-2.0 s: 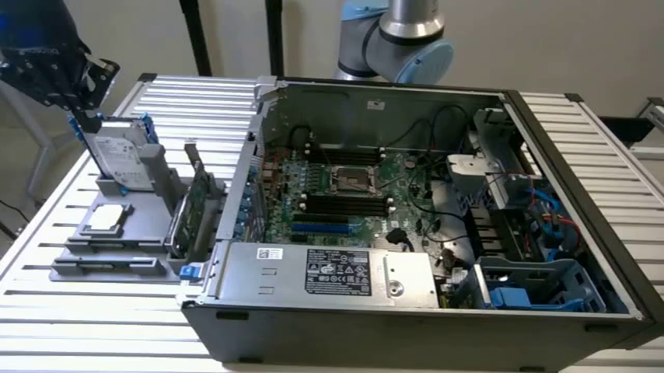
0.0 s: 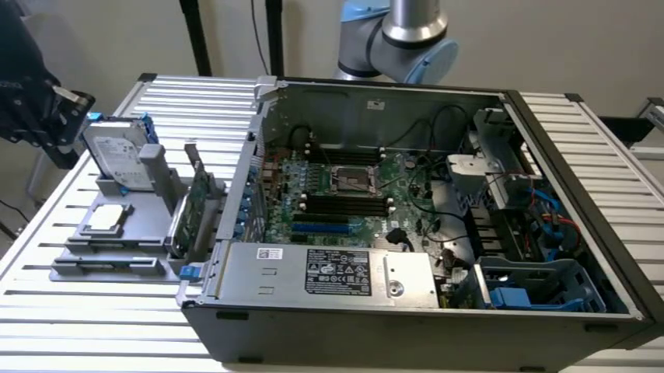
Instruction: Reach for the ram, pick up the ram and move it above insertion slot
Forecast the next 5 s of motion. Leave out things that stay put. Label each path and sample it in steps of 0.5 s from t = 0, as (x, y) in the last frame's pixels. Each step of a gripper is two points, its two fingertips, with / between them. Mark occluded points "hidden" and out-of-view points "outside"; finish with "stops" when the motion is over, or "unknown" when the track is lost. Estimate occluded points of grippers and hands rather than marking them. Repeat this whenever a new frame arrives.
gripper: (76, 164)/(75, 164) (70, 174)/(69, 174) (68, 176)/(68, 176) stops

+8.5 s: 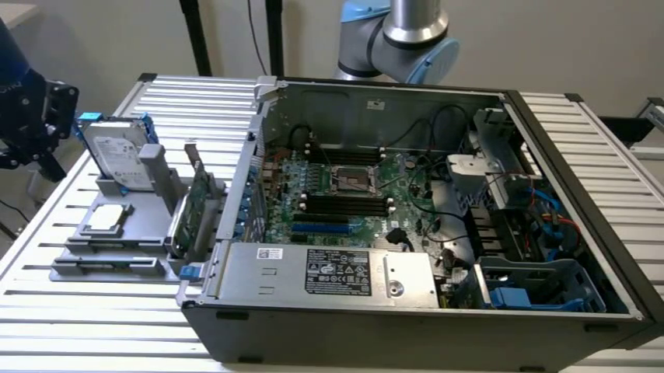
gripper: (62, 179)/(61, 179) (62, 179)/(61, 179) (62, 179)/(62, 180) (62, 179)/(62, 180) (63, 180)/(63, 180) (63, 180)/(63, 180) (64, 180)/(63, 180) (64, 180)/(63, 180) (65, 178)/(62, 183) (68, 170)/(58, 190) (70, 168)/(57, 194)

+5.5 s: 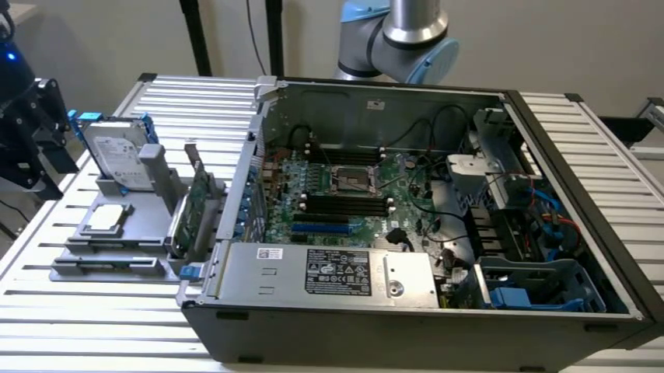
gripper: (73, 174)/(60, 200) (76, 181)/(63, 207) (78, 188)/(66, 214) (80, 195)/(69, 221) (83, 201)/(71, 227) (85, 207)/(74, 233) (88, 213)/(77, 239) (90, 218)/(80, 245) (93, 224)/(83, 250) (97, 228)/(86, 255) (100, 233)/(89, 259)

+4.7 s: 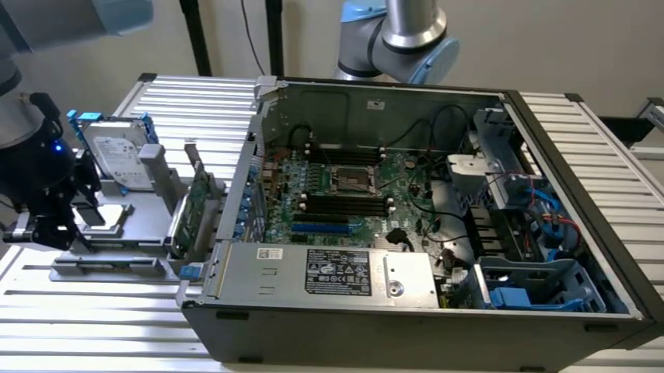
gripper: (98, 230)/(87, 256) (101, 235)/(90, 261) (104, 239)/(93, 265) (107, 243)/(96, 269) (109, 247)/(99, 273) (111, 251)/(101, 277) (114, 255)/(104, 280) (115, 258)/(106, 283) (116, 261)/(107, 282) (114, 266)/(110, 278) (114, 268)/(111, 275)

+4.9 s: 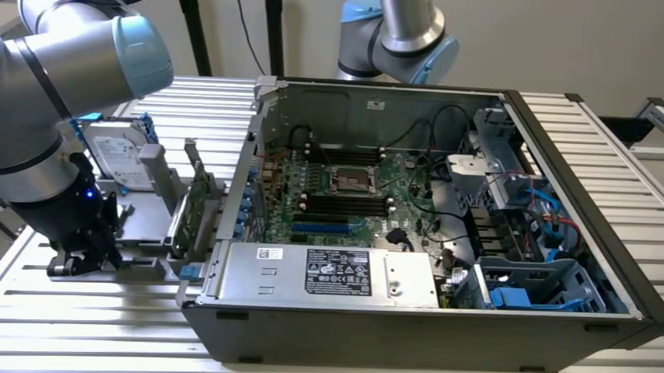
green RAM stick: (106, 264) (105, 264) (104, 263) (104, 262) (98, 255) (91, 248) (86, 237) (81, 225) (83, 212) (86, 200) (88, 187)
gripper: (114, 268)/(111, 275) (113, 271)/(112, 273) (113, 271)/(112, 273) (111, 268)/(110, 270) (107, 263)/(107, 265) (101, 253)/(100, 256) (96, 243)/(95, 245) (95, 229)/(94, 231) (96, 213)/(95, 215) (98, 196)/(97, 199) (103, 182)/(102, 184)

